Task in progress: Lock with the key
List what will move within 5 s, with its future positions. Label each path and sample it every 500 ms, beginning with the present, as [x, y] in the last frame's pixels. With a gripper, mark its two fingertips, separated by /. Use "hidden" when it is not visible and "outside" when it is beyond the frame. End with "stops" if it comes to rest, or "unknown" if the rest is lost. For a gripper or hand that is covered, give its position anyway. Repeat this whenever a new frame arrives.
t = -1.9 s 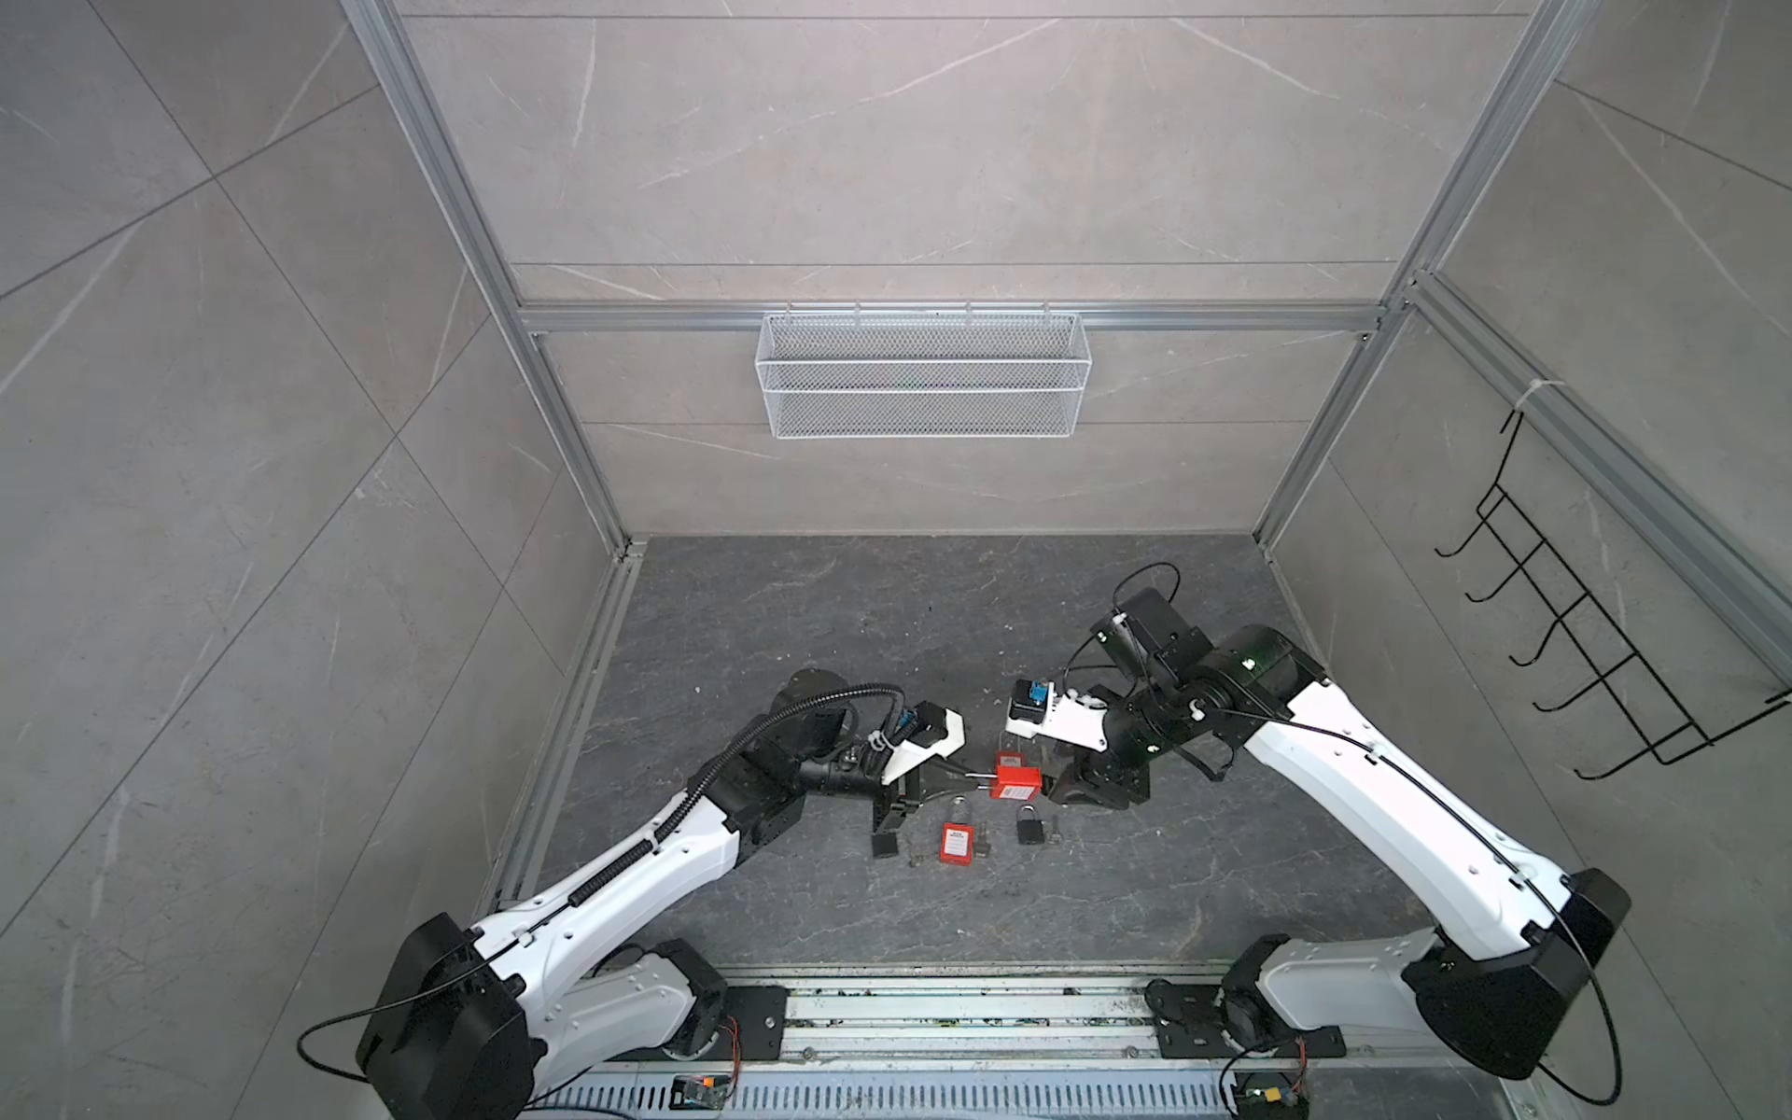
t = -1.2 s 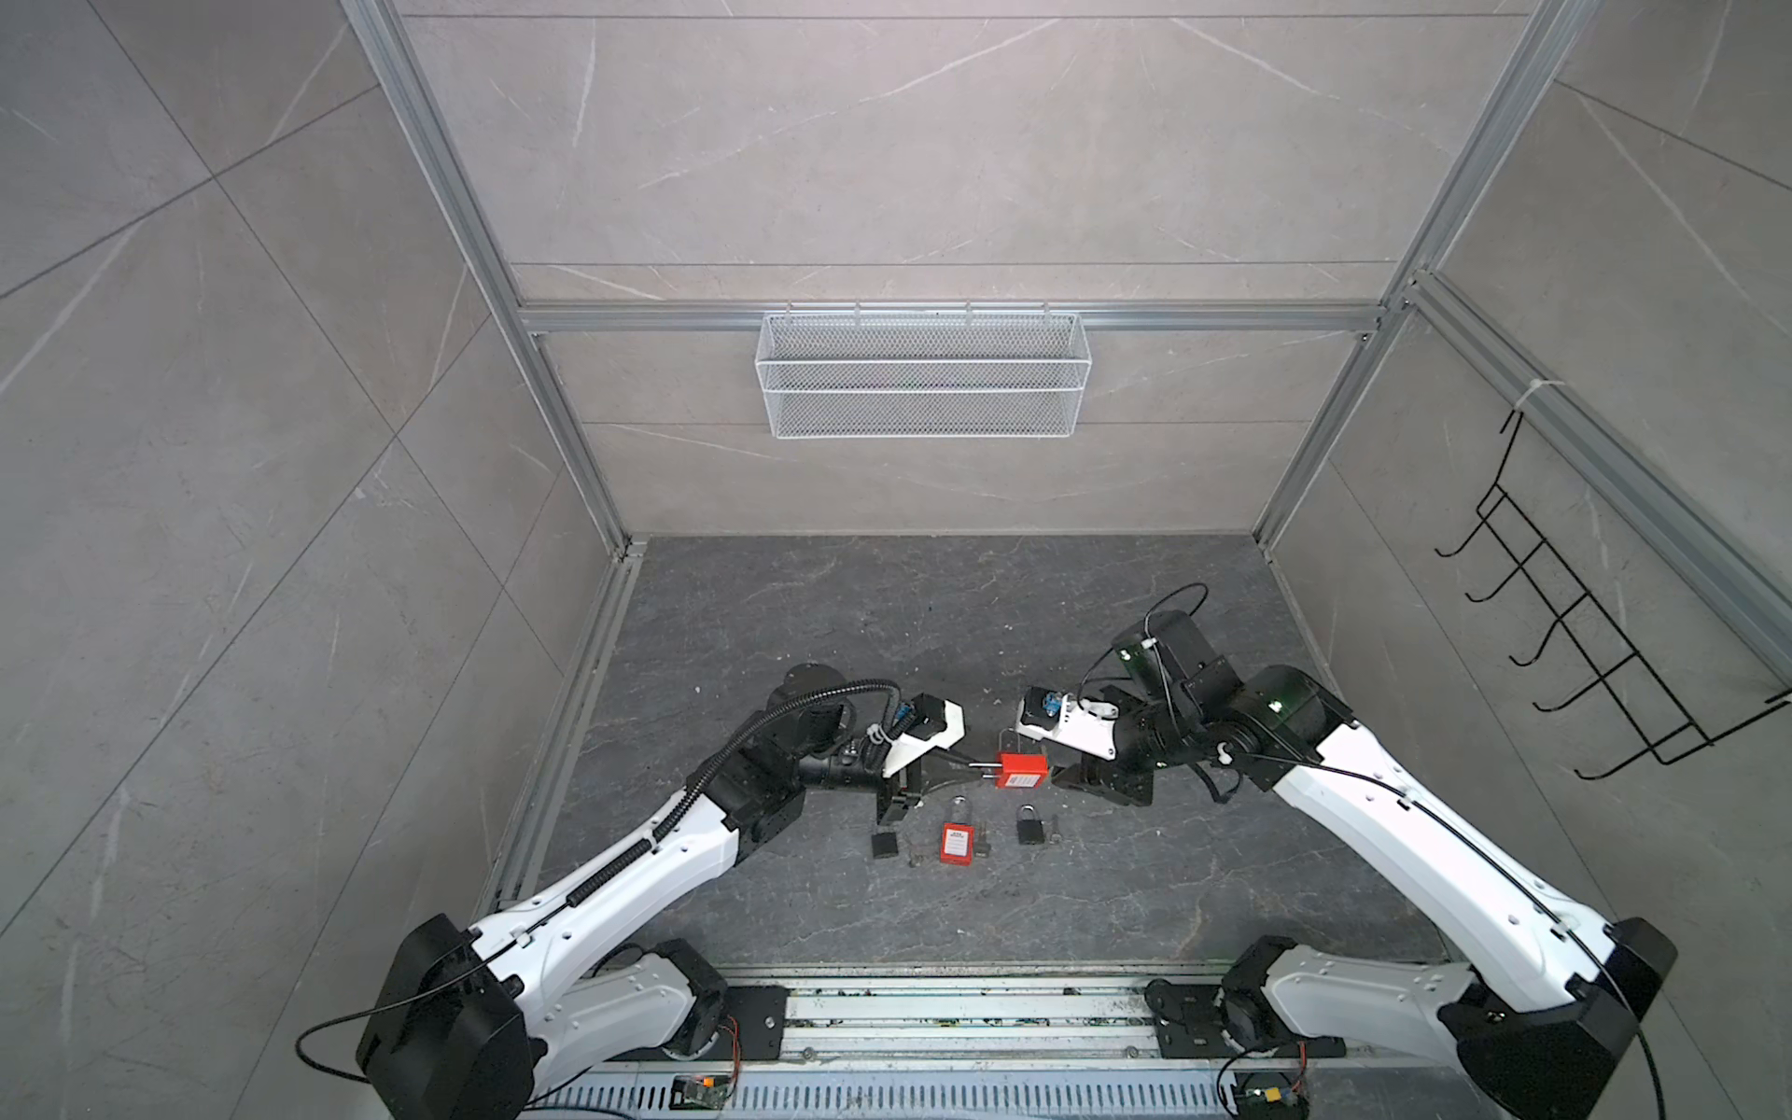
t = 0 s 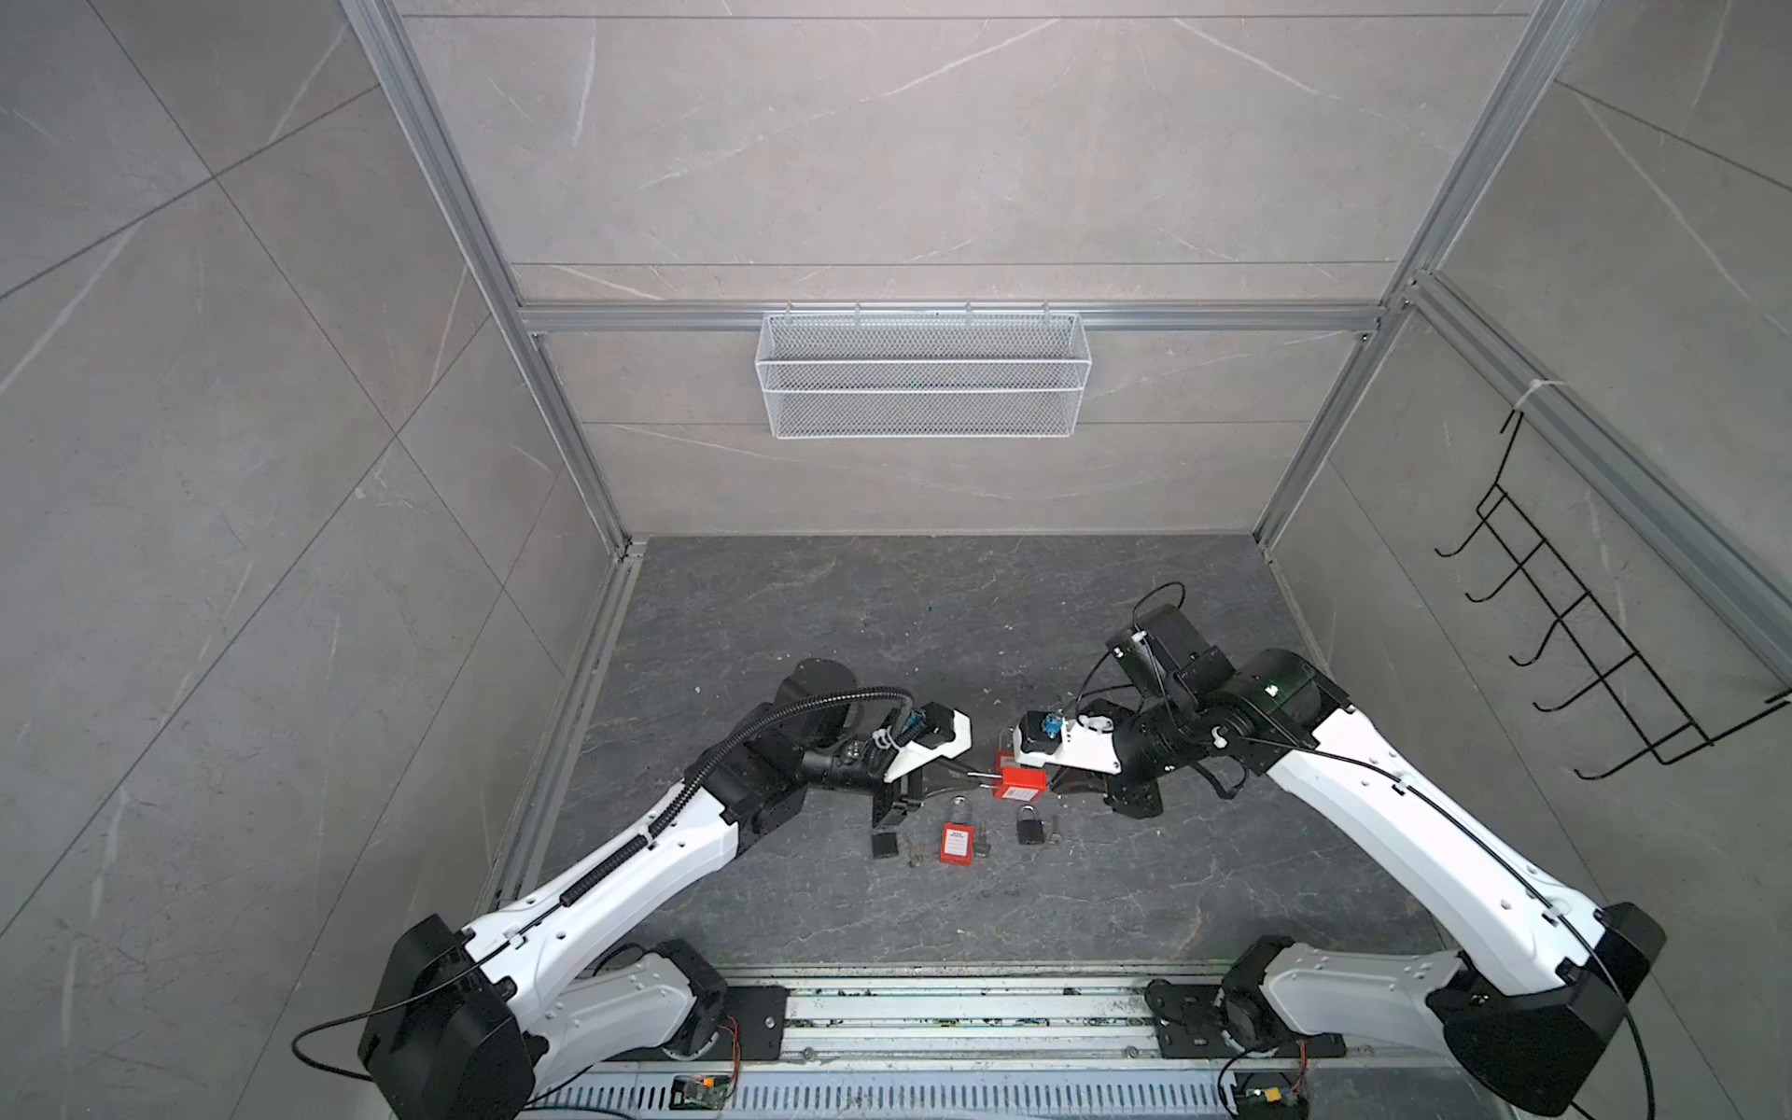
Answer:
red padlock: [1016, 778] [983, 764] [939, 758] [922, 769] [926, 775] [938, 770] stops
robot's left gripper: [975, 776]/[975, 779] [945, 760]/[946, 762] [912, 751]/[912, 753] [911, 756]/[911, 758] [918, 766]/[918, 767] [930, 748]/[931, 754] [941, 717]/[945, 734] [897, 688]/[912, 710] [771, 714]/[816, 724] [708, 750]/[765, 731] [691, 778]/[747, 761]
robot's right gripper: [1059, 789]/[1059, 788] [1081, 796]/[1081, 795] [1070, 766]/[1070, 765] [1062, 759]/[1063, 758] [1060, 777]/[1060, 776] [1053, 787]/[1053, 786] [1042, 790]/[1043, 789] [1005, 759]/[1006, 759] [977, 755]/[977, 755] [969, 764]/[989, 765] [981, 734]/[1018, 736]

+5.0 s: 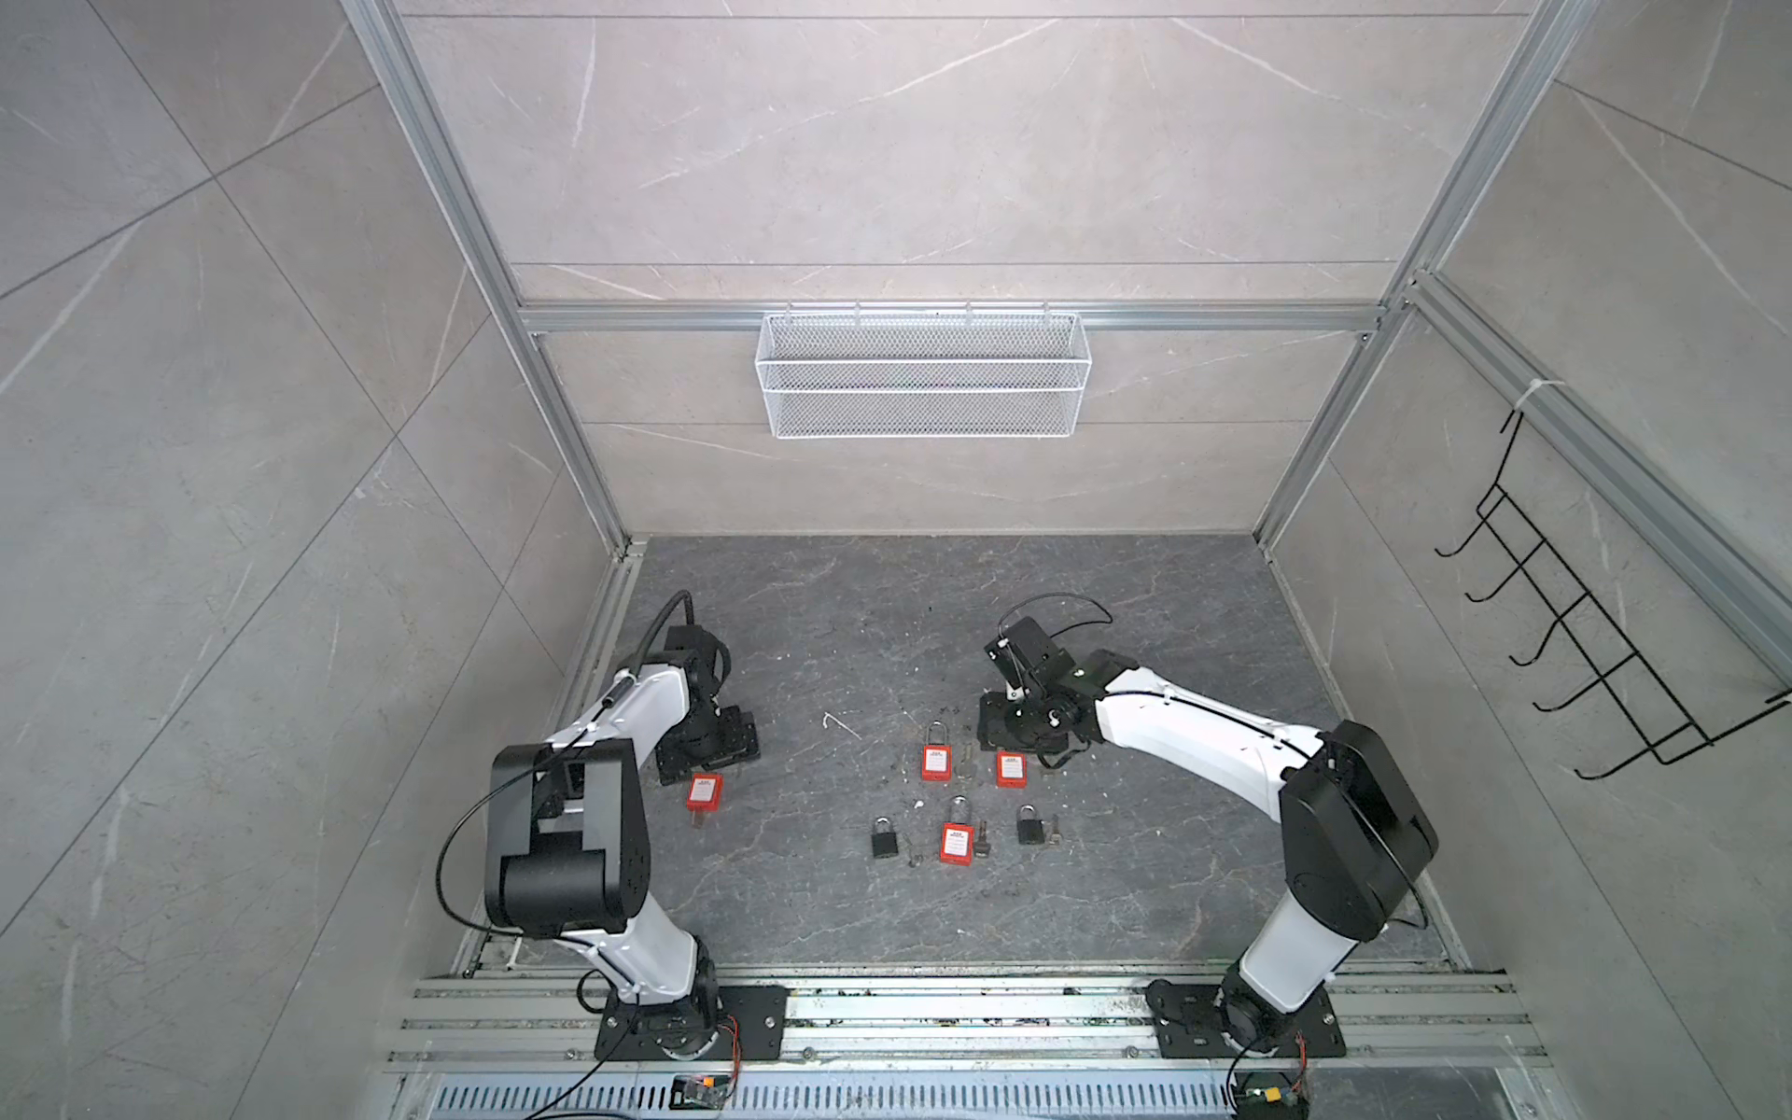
red padlock: [706, 790] [712, 792] [738, 800] [791, 804] [806, 792] hidden [815, 798] hidden hidden [958, 759] [967, 763]
robot's left gripper: [691, 779]/[747, 761] [693, 786]/[738, 774] [719, 807]/[746, 795] [781, 809]/[809, 785] [736, 748]/[768, 714] [666, 737]/[703, 705] [665, 742]/[701, 711] [668, 744]/[703, 716] [725, 702]/[753, 690] [871, 705]/[884, 732] [910, 732]/[913, 760]
robot's right gripper: [981, 734]/[1018, 736] [1012, 729]/[1052, 730] [1035, 725]/[1073, 724] [1020, 736]/[1065, 733] [924, 759]/[972, 739] [812, 803]/[845, 769] [794, 805]/[822, 773] [813, 810]/[830, 789] [889, 783]/[899, 756] [974, 777]/[976, 744] [987, 791]/[989, 757]

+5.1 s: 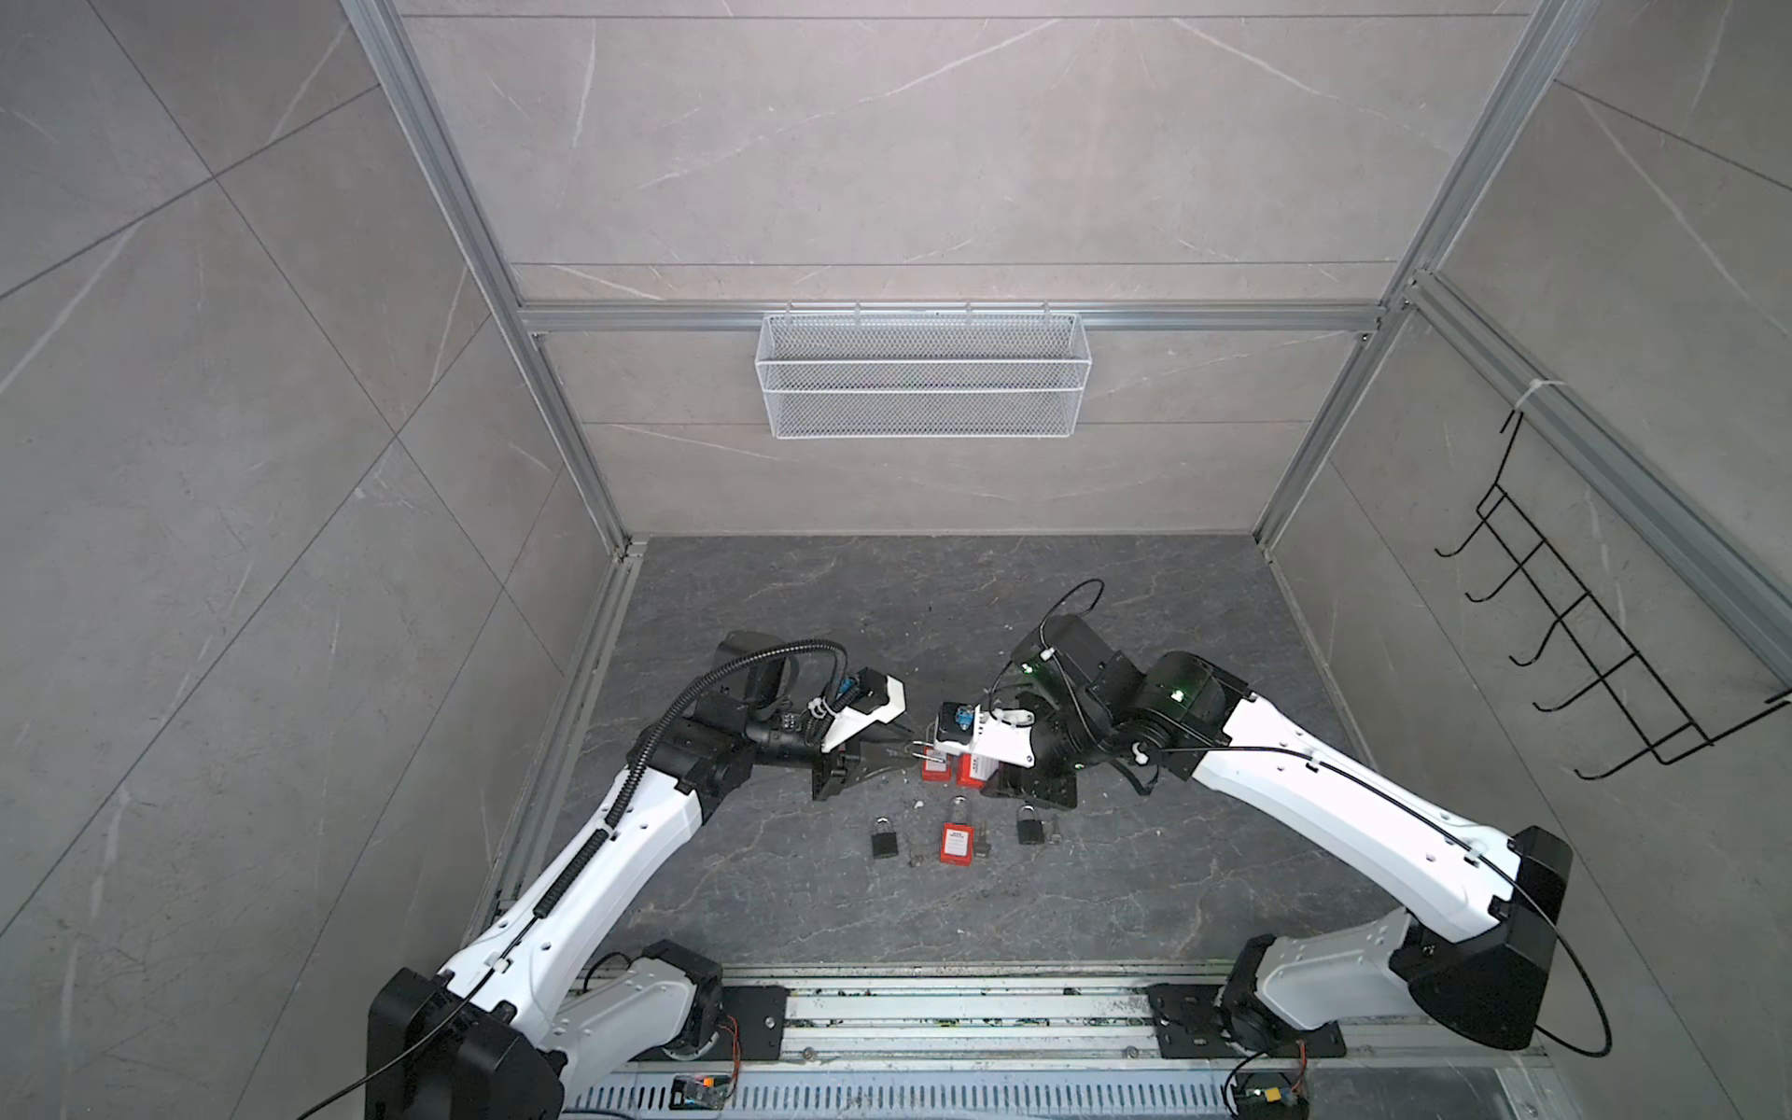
red padlock: [969, 764] [974, 762] [994, 776] [998, 778] [995, 777] [995, 782] [991, 775] [1002, 773] [1016, 773] stops
robot's left gripper: [911, 737]/[913, 759] [921, 746]/[921, 747] [942, 766]/[942, 768] [948, 768]/[948, 770] [951, 765]/[951, 767] [964, 776]/[964, 778] [966, 776]/[966, 778] [967, 771]/[967, 773] [975, 767]/[975, 769] stops
robot's right gripper: [987, 790]/[989, 756] [991, 785]/[992, 746] [1016, 791]/[1019, 727] [1017, 803]/[1017, 773] [1019, 792]/[1018, 774] [1017, 803]/[1016, 784] [991, 781]/[991, 757] [1026, 770]/[1031, 711] [1067, 801]/[1072, 749] [1053, 790]/[1059, 741] [1083, 803]/[1086, 759]

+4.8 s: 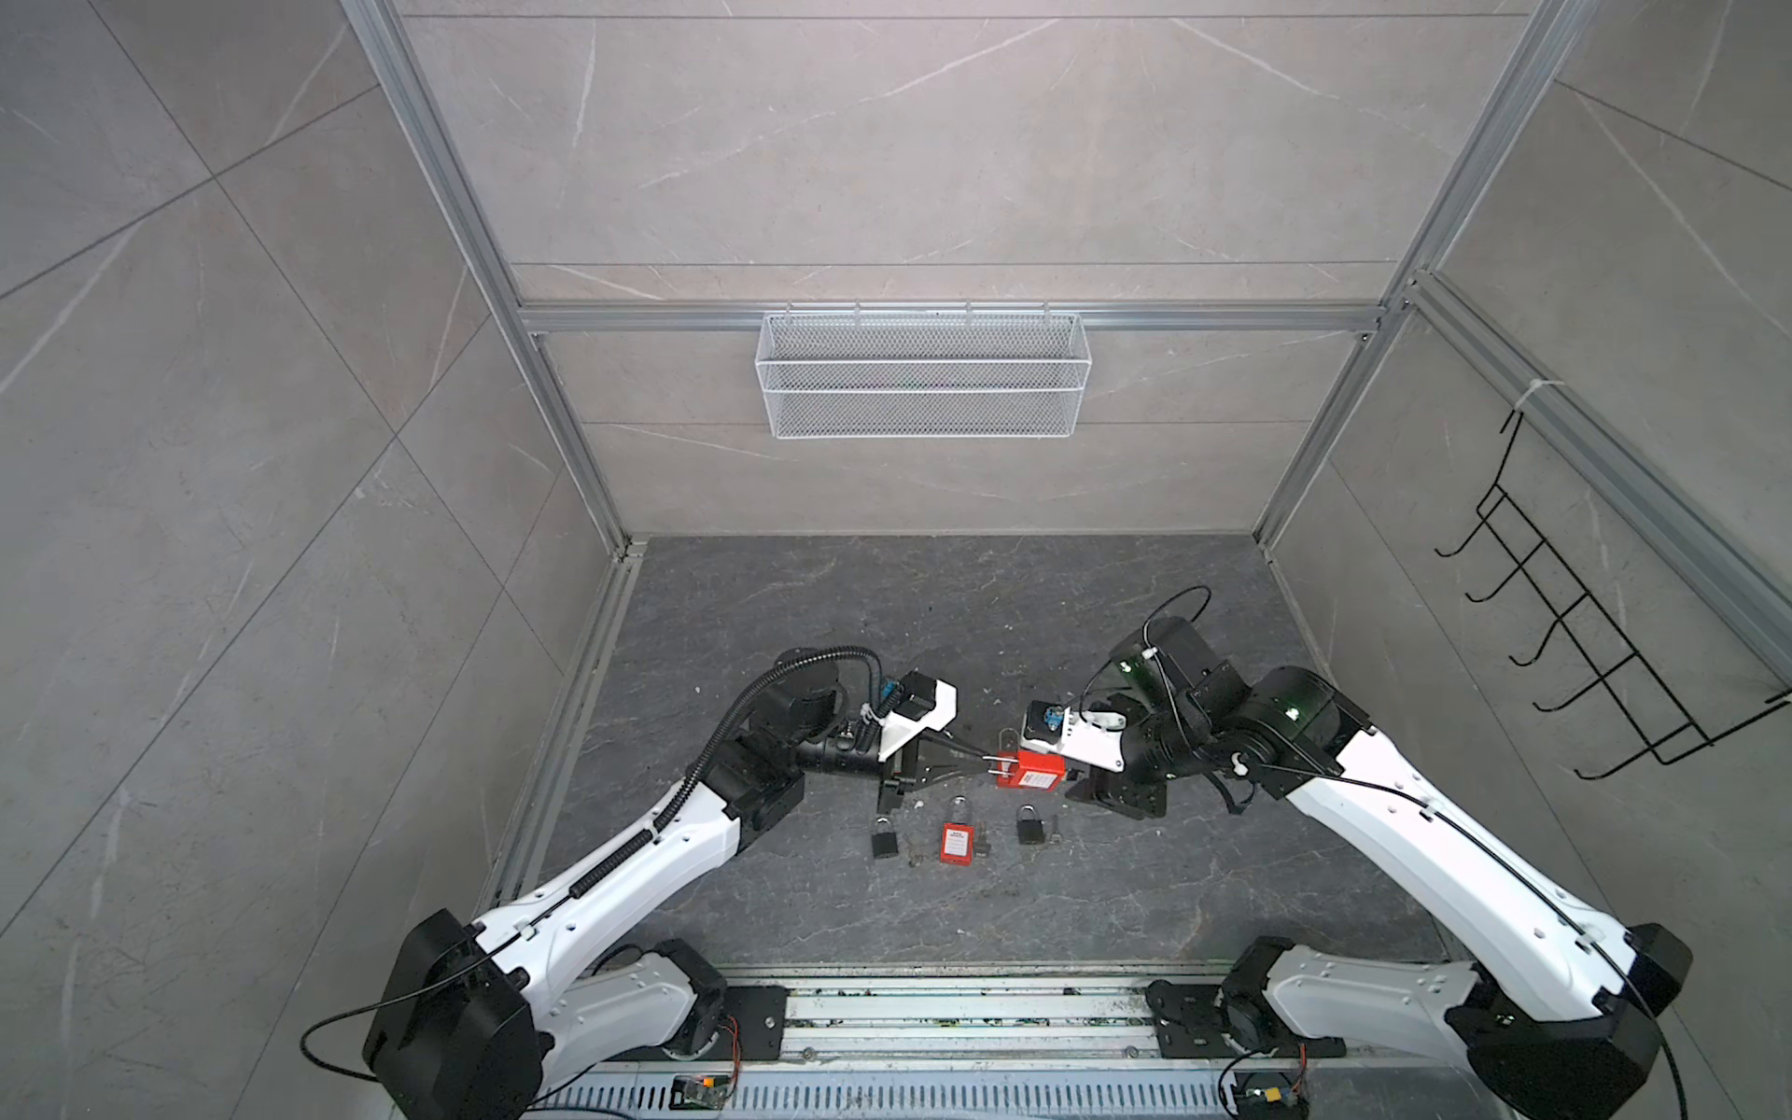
red padlock: [1030, 770] [1030, 775] [1028, 778] [1012, 787] [965, 760] [904, 774] [863, 788] [864, 782] [869, 769] stops
robot's left gripper: [987, 762]/[987, 763] [986, 767]/[986, 769] [986, 769]/[986, 771] [976, 776]/[976, 778] [933, 749]/[934, 751] [874, 770]/[874, 771] [858, 773]/[858, 774] [862, 765]/[862, 767] [861, 733]/[863, 739] [861, 701]/[866, 717] [792, 671]/[812, 684]
robot's right gripper: [1073, 796]/[1077, 747] [1077, 791]/[1078, 758] [1066, 792]/[1066, 778] [1062, 808]/[1062, 807] [1078, 810]/[1078, 809] [1051, 784]/[1052, 783] [1038, 795]/[1039, 794] [1035, 802]/[1035, 801] [1017, 795]/[1018, 794] [962, 792]/[963, 792] [907, 755]/[908, 755]

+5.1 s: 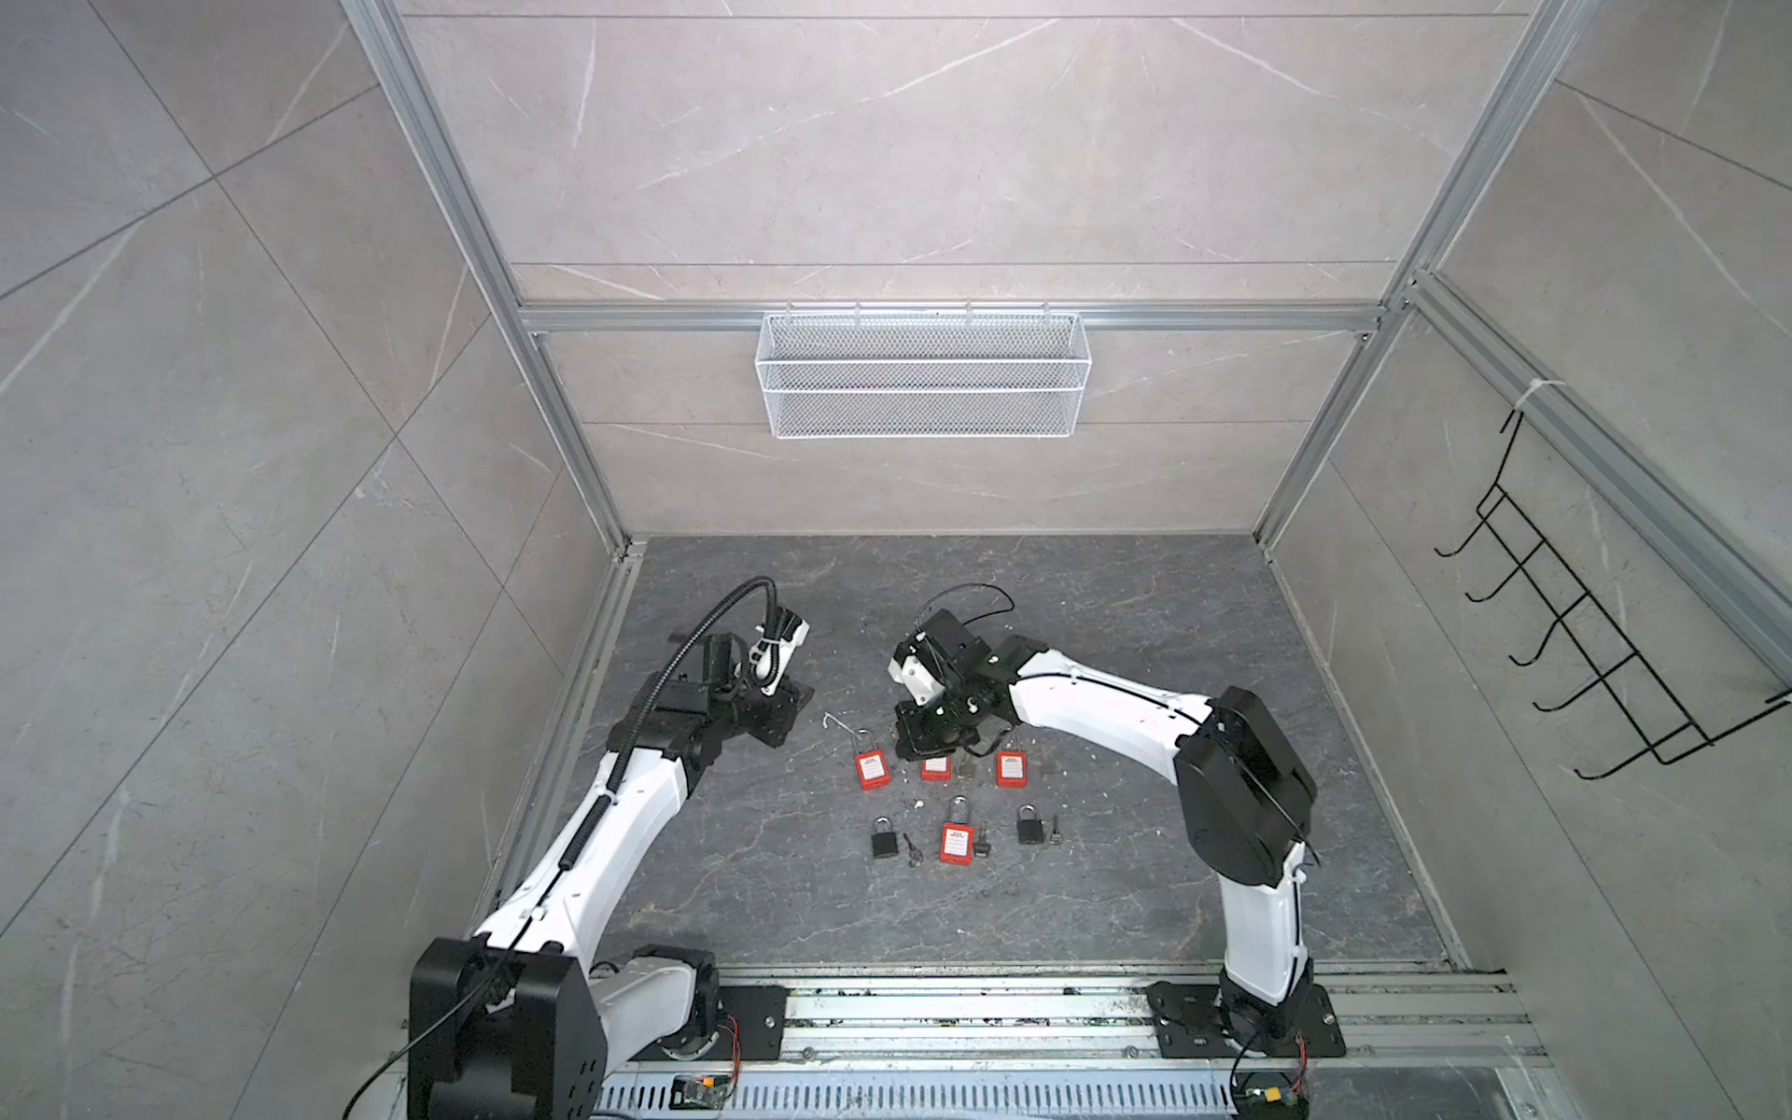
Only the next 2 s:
robot's left gripper: [789, 682]/[810, 694] [785, 705]/[808, 715] [776, 709]/[801, 717] [738, 695]/[778, 699] [688, 731]/[743, 726]
robot's right gripper: [900, 753]/[901, 753] [901, 777]/[902, 777] [893, 784]/[910, 781] [922, 695]/[977, 678] [1147, 710]/[1220, 716]

